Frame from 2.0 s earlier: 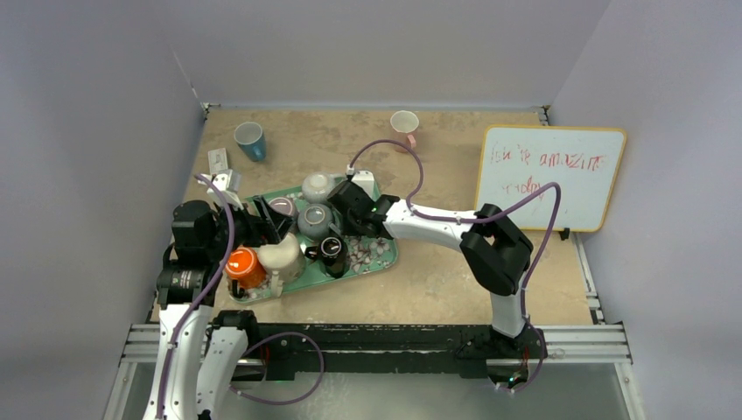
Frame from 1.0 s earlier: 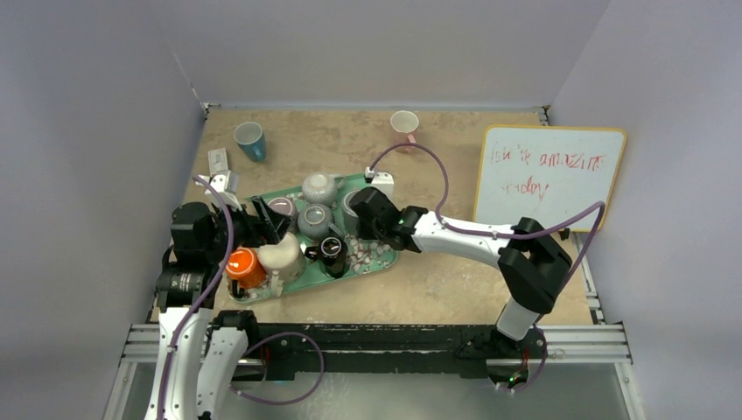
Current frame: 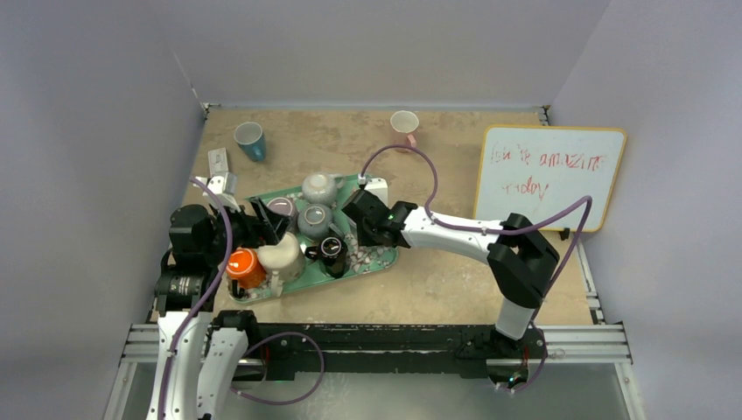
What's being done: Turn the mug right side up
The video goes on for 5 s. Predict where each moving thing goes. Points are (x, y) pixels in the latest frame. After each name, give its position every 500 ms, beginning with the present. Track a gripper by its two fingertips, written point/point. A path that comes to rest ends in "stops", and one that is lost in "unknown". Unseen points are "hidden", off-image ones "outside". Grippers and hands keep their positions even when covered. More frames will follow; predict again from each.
grey-green mug: hidden hidden hidden (368, 232) (366, 238) (363, 232) (372, 231) (370, 224) (370, 220) (368, 213) (362, 208)
robot's left gripper: (265, 218)/(291, 217) (265, 218)/(291, 217) (267, 219)/(293, 219) (267, 218)/(293, 218) (274, 215)/(297, 213) (292, 214)/(307, 212) (291, 211)/(306, 210) (302, 185)/(320, 192) (361, 198)/(378, 223) (383, 208)/(398, 237) (380, 202)/(392, 219)
robot's right gripper: (364, 236)/(375, 235) (364, 235)/(373, 234) (367, 234)/(373, 233) (373, 230)/(379, 230) (375, 226)/(381, 226) (374, 215)/(379, 216) (386, 216)/(391, 218) (383, 204)/(388, 207) (383, 202)/(387, 206) (383, 198)/(387, 202) (379, 197)/(383, 201)

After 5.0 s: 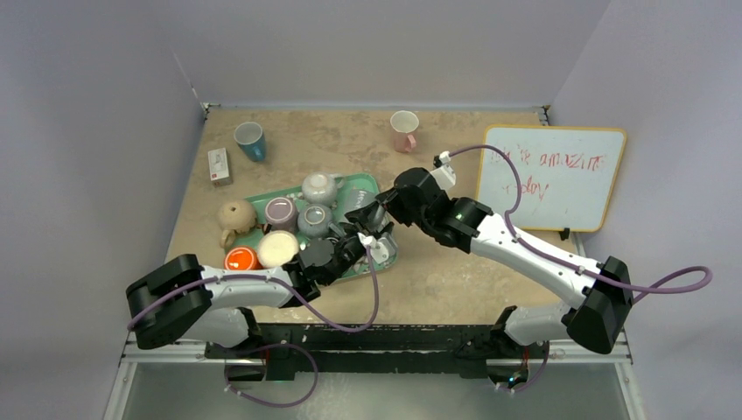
grey-green mug: (363, 209) (355, 203) (381, 212) (380, 213) (375, 184) (338, 136) (308, 137) stops
robot's left gripper: (380, 202)/(393, 221) (378, 206)/(382, 212) (393, 206)/(396, 213) (391, 193)/(393, 199) (387, 158)/(388, 164) (350, 114)/(352, 120) (318, 117)/(320, 122) (314, 126)/(316, 131) (314, 121)/(317, 125) (313, 118)/(319, 126) (306, 90)/(323, 111)
robot's right gripper: (379, 197)/(383, 201) (376, 196)/(380, 200) (407, 185)/(423, 201) (434, 196)/(452, 215) (440, 212)/(463, 227) (435, 218)/(461, 232) (416, 220)/(446, 232) stops

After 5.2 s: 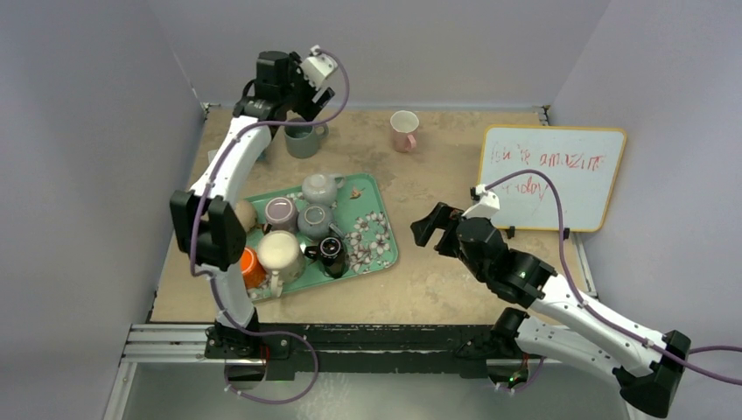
robot's left gripper: (299, 82)/(320, 104) (290, 135)/(321, 148) (291, 191)/(320, 202) (301, 216)/(326, 223) (295, 219)/(321, 227) (286, 222)/(315, 230) (280, 222)/(310, 230) stops
robot's right gripper: (413, 224)/(444, 231) (401, 223)/(433, 224) (372, 216)/(404, 211) (370, 211)/(403, 202) (385, 193)/(415, 180) (371, 202)/(383, 183) (344, 192)/(347, 168) (342, 190)/(339, 166) (336, 193)/(333, 174) (344, 199)/(342, 191) (340, 198)/(338, 186)

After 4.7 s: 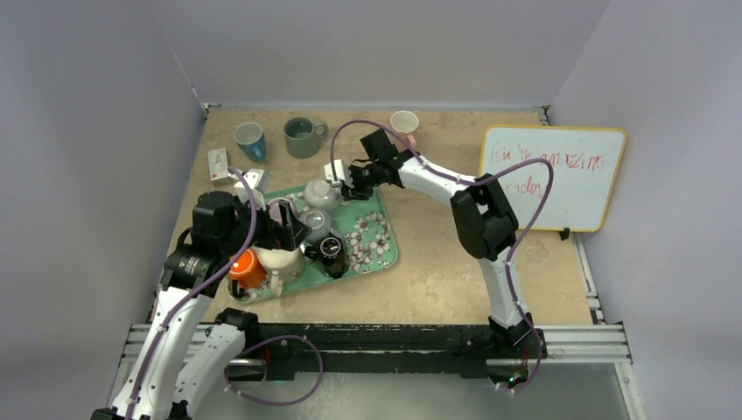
white rounded mug: (322, 194) (321, 194) (324, 194) (327, 195) (340, 191) (352, 186) (362, 183) (360, 180) (349, 166) (336, 156) (334, 152)
robot's left gripper: (280, 223)/(311, 228) (280, 222)/(310, 228) (280, 222)/(310, 228) (280, 222)/(310, 228) (280, 222)/(310, 229) (280, 222)/(310, 229) (282, 225)/(311, 228) (302, 222)/(325, 220) (320, 208)/(333, 202) (332, 190)/(337, 185) (351, 187)/(354, 185)
robot's right gripper: (343, 201)/(341, 192) (339, 196)/(337, 184) (339, 194)/(339, 191) (346, 195)/(346, 191) (361, 194)/(362, 190) (370, 191)/(372, 188) (377, 196)/(381, 194) (375, 204)/(379, 203) (358, 188)/(361, 189) (343, 179)/(344, 181) (340, 178)/(341, 180)

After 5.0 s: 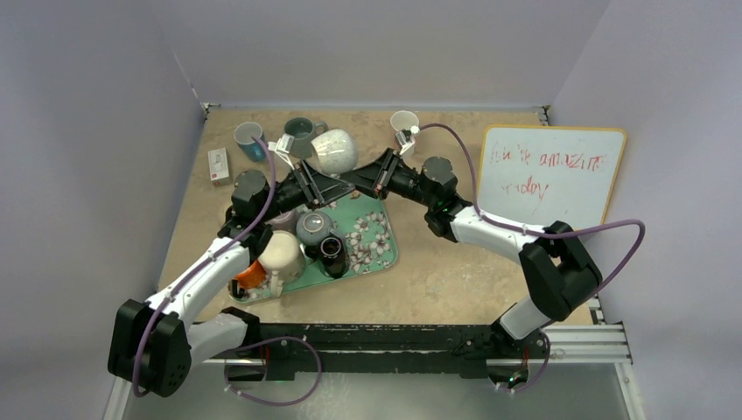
white rounded mug: (334, 152) (336, 153) (336, 160) (334, 163) (335, 153) (353, 143) (364, 137) stops
robot's left gripper: (351, 187)/(353, 185) (351, 186)/(353, 185) (351, 197)/(352, 196) (347, 197)/(349, 197) (346, 188)/(349, 187) (354, 154)/(358, 153) (359, 156)/(363, 156) (351, 149)/(356, 149) (346, 153)/(355, 154) (339, 141)/(355, 143) (319, 172)/(337, 175)
robot's right gripper: (340, 177)/(341, 179) (340, 178)/(341, 180) (341, 188)/(342, 191) (351, 185)/(353, 190) (366, 188)/(372, 198) (394, 196)/(413, 196) (402, 205)/(425, 202) (403, 207)/(427, 202) (407, 205)/(433, 203) (415, 208)/(443, 208) (417, 211)/(446, 208)

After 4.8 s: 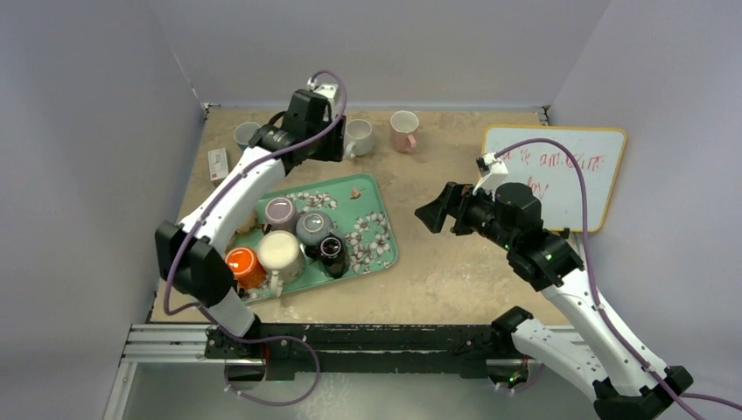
black mug: (332, 255) (332, 255) (332, 255) (338, 254) (349, 252) (361, 247) (367, 244) stops
robot's left gripper: (324, 150)/(342, 152) (313, 212)/(329, 217) (317, 242)/(333, 248) (322, 244)/(339, 249) (340, 256)/(354, 259) (359, 255)/(372, 260) (352, 241)/(363, 250) (343, 239)/(353, 250) (353, 242)/(360, 252) stops

